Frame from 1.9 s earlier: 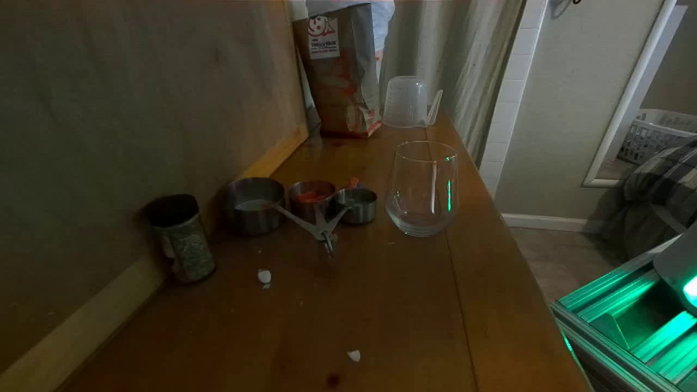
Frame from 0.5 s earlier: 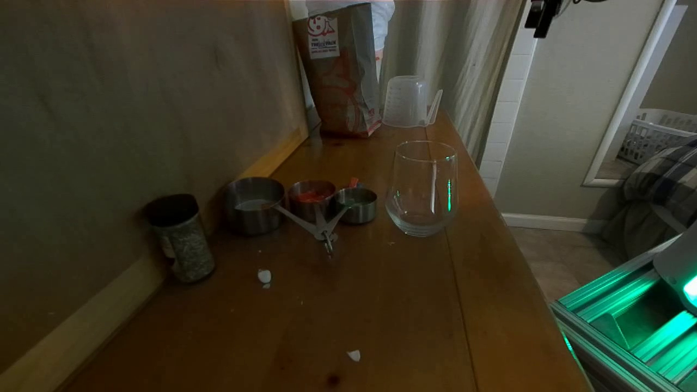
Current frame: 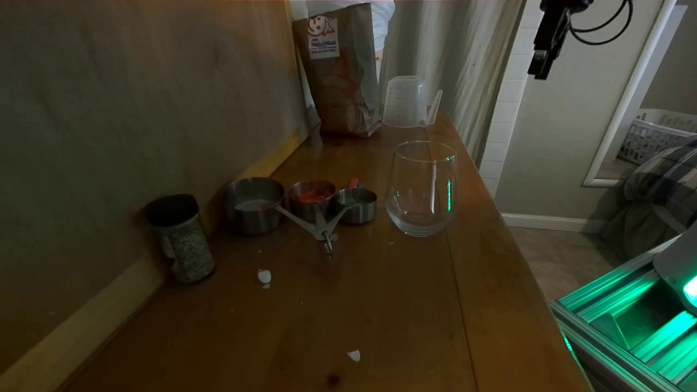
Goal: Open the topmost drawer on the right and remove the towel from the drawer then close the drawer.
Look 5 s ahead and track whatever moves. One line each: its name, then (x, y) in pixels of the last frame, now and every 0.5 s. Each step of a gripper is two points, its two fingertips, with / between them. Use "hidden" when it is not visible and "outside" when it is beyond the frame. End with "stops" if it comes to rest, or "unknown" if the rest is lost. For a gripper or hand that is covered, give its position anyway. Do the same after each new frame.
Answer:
gripper: (540, 79)/(534, 75) (539, 77)/(533, 73) (542, 102)/(545, 96) (515, 122)/(517, 122) (511, 158)/(517, 159) (513, 166)/(521, 168) (509, 176)/(523, 181) (484, 181)/(498, 187) (482, 183)/(496, 190) (472, 186)/(483, 195) (458, 192)/(468, 201)

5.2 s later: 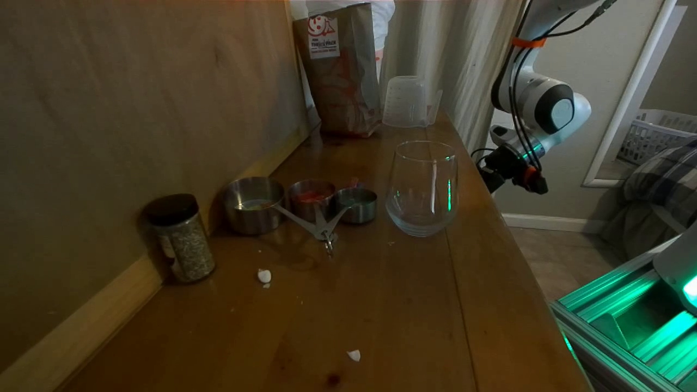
gripper: (454, 195)/(464, 204) (444, 199)/(454, 207) (439, 198)/(447, 207) (437, 203)/(441, 208) (437, 203)/(441, 208) (447, 203)/(450, 208) (458, 204)/(462, 208) (473, 199)/(477, 204) (472, 199)/(478, 207) (460, 202)/(467, 209) (455, 203)/(461, 209)

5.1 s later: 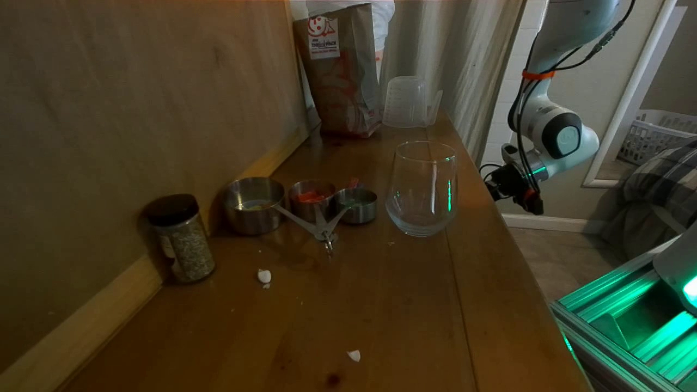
gripper: (454, 204)/(460, 209) (455, 206)/(459, 210) (458, 206)/(462, 210) (471, 207)/(476, 211) (481, 208)/(486, 212) (489, 208)/(494, 212) (495, 209)/(500, 213) (505, 202)/(511, 207) (521, 167)/(527, 176) (513, 164)/(520, 176) (497, 167)/(507, 182)

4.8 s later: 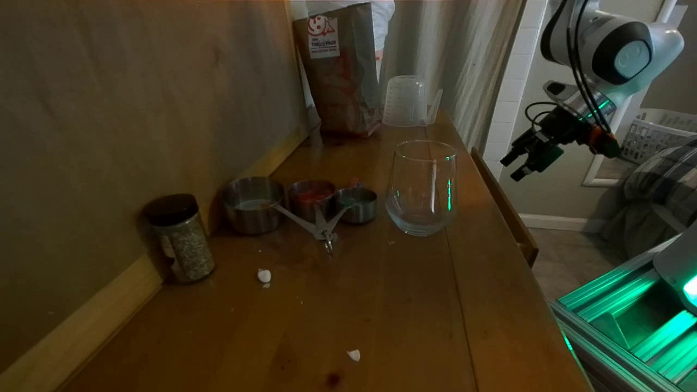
gripper: (504, 166)/(514, 180) (485, 170)/(494, 186) (485, 171)/(494, 187) (476, 182)/(486, 198) (470, 184)/(478, 199) (468, 189)/(474, 205) (470, 201)/(476, 216) (467, 211)/(473, 226) (466, 219)/(470, 229) (466, 224)/(467, 226) (466, 224)/(466, 224)

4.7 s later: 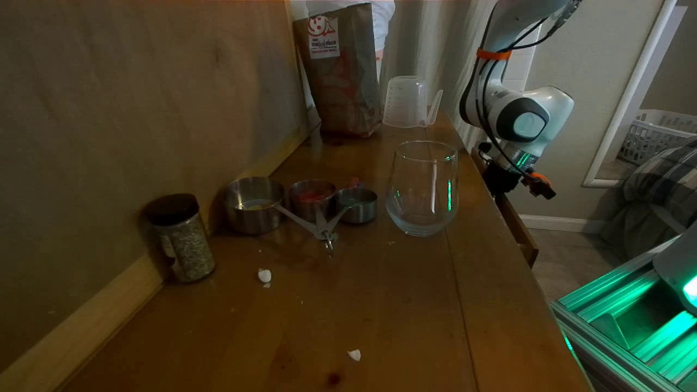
light blue towel: hidden hidden hidden hidden hidden (477, 156) (473, 149) (464, 143) (452, 141) (447, 142) (445, 144)
gripper: (467, 225)/(467, 225) (465, 222)/(465, 222) (463, 202)/(463, 202) (475, 181)/(476, 181) (467, 156)/(467, 157) (463, 133)/(463, 133) (451, 122)/(451, 122) (438, 121)/(438, 121) (422, 118)/(422, 118) (409, 123)/(409, 123) (411, 116)/(412, 117)

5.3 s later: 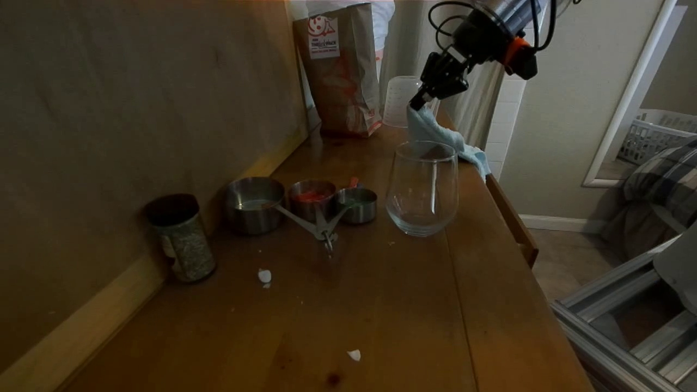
light blue towel: (445, 139) (445, 139) (420, 139) (408, 143) (403, 145) (394, 156) stops
gripper: (414, 108)/(414, 109) (416, 107)/(416, 107) (391, 99)/(392, 100) (389, 103)/(391, 106) (391, 104)/(404, 119) (419, 94)/(439, 112) (457, 89)/(476, 97) (496, 97)/(515, 99) (503, 98)/(520, 100) (519, 114)/(532, 119) (532, 146)/(544, 152)

